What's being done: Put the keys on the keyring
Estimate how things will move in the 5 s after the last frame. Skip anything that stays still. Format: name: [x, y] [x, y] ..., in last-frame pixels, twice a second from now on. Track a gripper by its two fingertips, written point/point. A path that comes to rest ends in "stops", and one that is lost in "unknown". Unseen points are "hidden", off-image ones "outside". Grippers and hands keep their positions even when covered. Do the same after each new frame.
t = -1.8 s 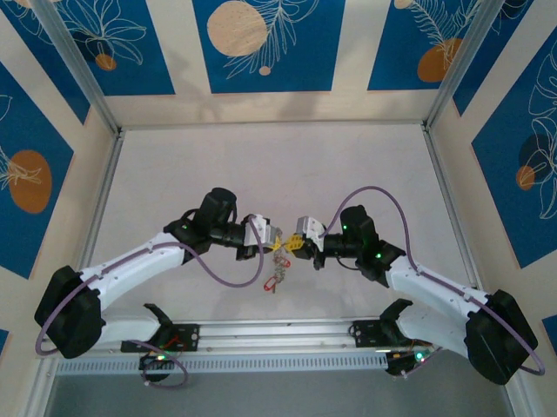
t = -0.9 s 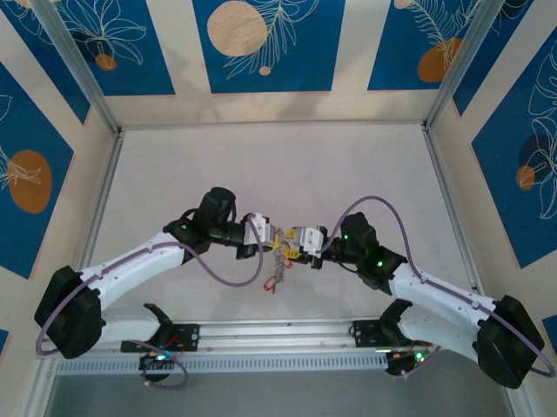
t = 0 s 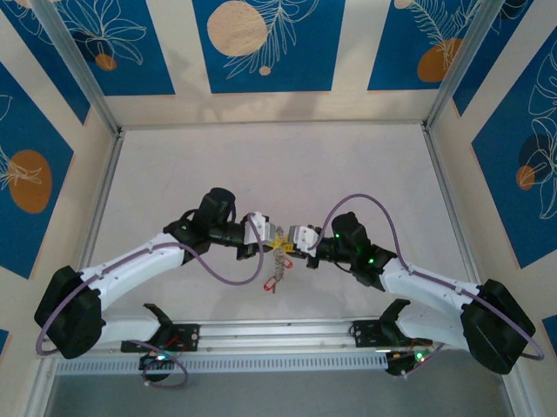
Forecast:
robot's left gripper: [279, 242]/[279, 242] [281, 241]/[281, 241] [283, 240]/[283, 240] [284, 239]/[284, 239] [279, 240]/[279, 244] [279, 227]/[277, 245] [284, 235]/[283, 250] [283, 239]/[283, 245] [282, 244]/[282, 244] [280, 246]/[280, 246] [277, 253]/[277, 253]
robot's right gripper: [282, 245]/[282, 243] [284, 243]/[284, 242] [289, 241]/[289, 240] [291, 241]/[291, 240] [292, 243]/[292, 242] [290, 246]/[291, 245] [288, 243]/[288, 242] [287, 244]/[287, 243] [285, 243]/[286, 242] [287, 246]/[290, 234] [288, 241]/[289, 236]

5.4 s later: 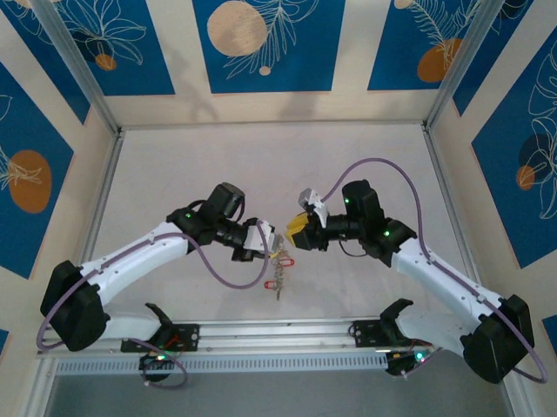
key with red tag: [272, 287] [271, 288] [270, 288] [269, 288] [268, 286] [267, 284] [272, 283] [266, 287] [260, 284] [260, 287] [270, 288]
robot's right gripper: [286, 235]/[288, 227] [285, 252]/[287, 247] [281, 253]/[281, 253] [280, 256]/[280, 255] [287, 263]/[288, 253] [289, 248]/[291, 240] [289, 262]/[292, 247] [282, 275]/[282, 258] [277, 270]/[277, 267] [285, 263]/[285, 262] [288, 250]/[288, 249]

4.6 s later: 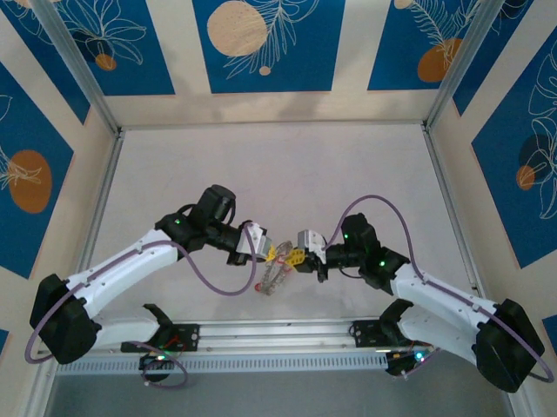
metal keyring disc with small rings: [278, 268] [278, 266] [278, 261] [279, 246] [278, 232] [270, 229] [258, 231] [267, 235] [280, 238] [285, 238] [286, 238]
key with red tag: [260, 288] [272, 288] [273, 286] [274, 278] [275, 263] [267, 257] [251, 259] [245, 257] [248, 254] [252, 254] [253, 254]
key with red tag: [285, 265] [285, 270] [284, 268] [285, 258] [286, 240] [280, 233] [266, 232] [265, 231] hidden hidden hidden
robot's left gripper: [274, 256]/[274, 256] [275, 251]/[275, 251] [276, 243]/[276, 243] [276, 231]/[276, 241] [235, 189]/[256, 214] [185, 183]/[218, 190] [176, 185]/[209, 188] [177, 190]/[209, 192] [177, 193]/[209, 196] [173, 194]/[205, 196] [168, 192]/[200, 194]
robot's right gripper: [286, 260]/[286, 259] [288, 250]/[288, 249] [287, 245]/[287, 244] [290, 226]/[290, 225] [290, 206]/[290, 205] [276, 206]/[276, 205] [268, 209]/[268, 208] [295, 219]/[295, 218] [319, 237]/[319, 236] [330, 241]/[332, 232] [330, 219]/[339, 208]

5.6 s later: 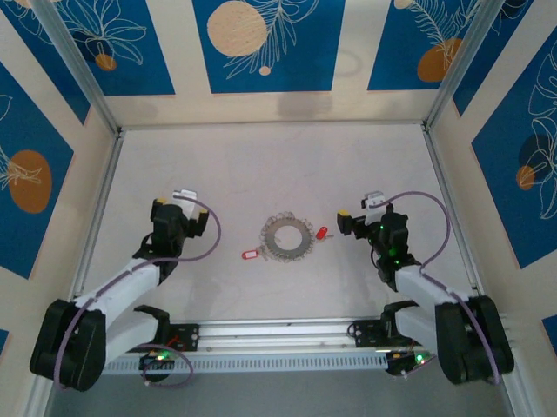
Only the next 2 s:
robot's right gripper: [343, 210]/[373, 202] [354, 202]/[382, 200] [355, 190]/[383, 190] stops

